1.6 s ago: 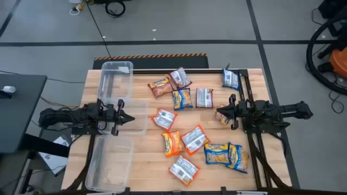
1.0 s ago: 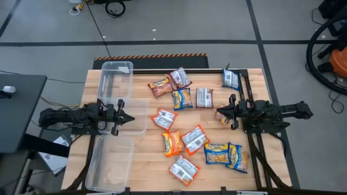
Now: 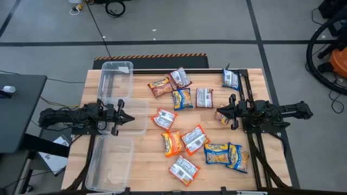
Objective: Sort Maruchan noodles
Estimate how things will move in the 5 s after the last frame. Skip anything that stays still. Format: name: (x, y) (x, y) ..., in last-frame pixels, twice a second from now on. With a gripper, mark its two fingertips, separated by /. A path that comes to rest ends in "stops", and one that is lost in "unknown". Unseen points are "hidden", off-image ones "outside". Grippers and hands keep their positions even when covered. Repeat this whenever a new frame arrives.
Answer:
robot's left gripper: (135, 119)/(135, 120) (135, 119)/(135, 120) (135, 119)/(135, 120) (135, 119)/(135, 120) (135, 119)/(135, 120) (135, 119)/(135, 120) (135, 119)/(135, 120) (135, 119)/(135, 120) (135, 119)/(135, 120) (126, 110)/(125, 111) (141, 108)/(141, 109)

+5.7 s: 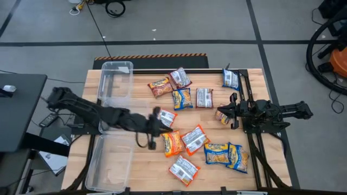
orange ramen packet: (172, 144) (172, 144) (172, 144) (172, 143) (172, 143) (172, 142) (172, 141) (173, 139) (173, 139) (150, 115) (132, 103)
robot's left gripper: (174, 130)/(173, 131) (177, 135)/(175, 143) (176, 139)/(173, 147) (174, 152)/(168, 157) (172, 150)/(166, 153) (168, 154)/(161, 154) (170, 150)/(164, 150) (171, 151)/(170, 151) (177, 142)/(177, 142) (153, 104)/(153, 104) (131, 98)/(131, 98)

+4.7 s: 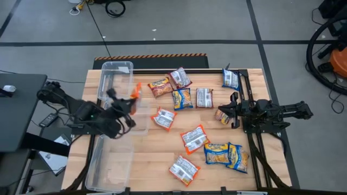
orange ramen packet: (135, 99) (131, 106) (137, 110) (139, 112) (141, 114) (143, 115) (144, 119) (144, 119) (145, 119) (150, 118) (150, 118)
clear plastic bin: (126, 117) (126, 117) (126, 116) (127, 116) (128, 116) (128, 116) (128, 116) (128, 116) (129, 116) (134, 116) (133, 115)
robot's left gripper: (137, 98)/(137, 98) (133, 103)/(133, 103) (142, 109)/(142, 109) (144, 112)/(144, 112) (146, 110)/(147, 110) (145, 116)/(148, 119) (135, 111)/(139, 117) (131, 114)/(134, 118) (141, 119)/(142, 121) (142, 118)/(143, 121) (123, 118)/(124, 121)
robot's right gripper: (218, 108)/(218, 107) (218, 108)/(218, 107) (218, 107)/(218, 106) (219, 107)/(218, 106) (218, 107)/(218, 106) (218, 104)/(218, 104) (218, 104)/(218, 103) (214, 106)/(214, 105) (200, 110)/(200, 109) (191, 120)/(191, 119) (176, 121)/(176, 120)

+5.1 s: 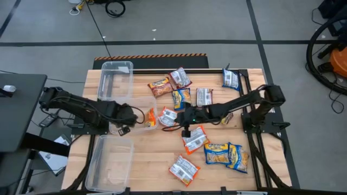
orange ramen packet with white label: (169, 118) (168, 119) (168, 119) (167, 119) (169, 119) (173, 110) (172, 100) (172, 98) (166, 97) (147, 101) (132, 111)
robot's left gripper: (120, 118)/(121, 121) (113, 118)/(114, 120) (120, 119)/(122, 122) (124, 120)/(125, 122) (138, 117)/(139, 120) (159, 113)/(160, 123) (171, 92)/(175, 103) (172, 97)/(173, 100) (170, 97)/(171, 99) (135, 101)/(136, 102) (128, 114)/(129, 114)
robot's right gripper: (174, 121)/(174, 120) (175, 127)/(174, 122) (180, 119)/(180, 112) (175, 119)/(175, 116) (174, 120)/(174, 120) (176, 107)/(176, 107) (176, 97)/(176, 97) (175, 96)/(175, 96) (176, 96)/(177, 93) (187, 98)/(189, 92) (187, 123)/(187, 116)

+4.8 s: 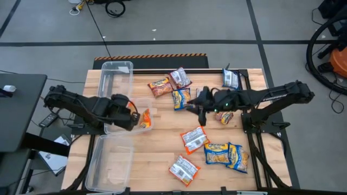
orange ramen packet with white label: (131, 109) (135, 114) (138, 118) stops
orange ramen packet with white label: (195, 139) (195, 139) (195, 139) (195, 139) (195, 139) (195, 139) (194, 139) (191, 136) (186, 131) (181, 126) (177, 122)
robot's left gripper: (127, 112)/(128, 112) (135, 115)/(136, 115) (137, 115)/(139, 115) (136, 115)/(140, 115) (136, 114)/(141, 116) (138, 106)/(142, 109) (137, 105)/(141, 110) (136, 112)/(140, 117) (136, 111)/(140, 116) (136, 109)/(140, 115) (152, 114)/(155, 121)
robot's right gripper: (185, 110)/(187, 104) (195, 138)/(195, 131) (202, 144)/(201, 137) (201, 142)/(201, 134) (197, 136)/(197, 128) (190, 144)/(189, 135) (188, 150)/(185, 141) (188, 147)/(186, 140) (186, 143)/(186, 141) (180, 129)/(180, 129) (169, 119)/(169, 119)

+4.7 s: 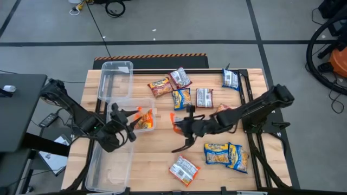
orange ramen packet with white label: (179, 125) (176, 121) (172, 116) (173, 116) (173, 116) (170, 116) (145, 112) (120, 108) (126, 116) (131, 119) (135, 120)
robot's left gripper: (139, 111)/(143, 117) (159, 114)/(161, 121) (166, 110)/(168, 120) (169, 110)/(170, 119) (169, 112)/(170, 117) (170, 114)/(170, 115) (152, 109)/(152, 110) (120, 105)/(120, 105) (126, 114)/(126, 115) (134, 122)/(134, 122) (130, 120)/(130, 120)
robot's right gripper: (175, 123)/(175, 123) (168, 116)/(168, 115) (166, 113)/(167, 113) (166, 112)/(166, 112) (165, 114)/(165, 109) (167, 113)/(170, 106) (185, 113)/(189, 107) (187, 109)/(192, 104) (185, 109)/(191, 104) (183, 118)/(188, 112) (181, 125)/(184, 118)

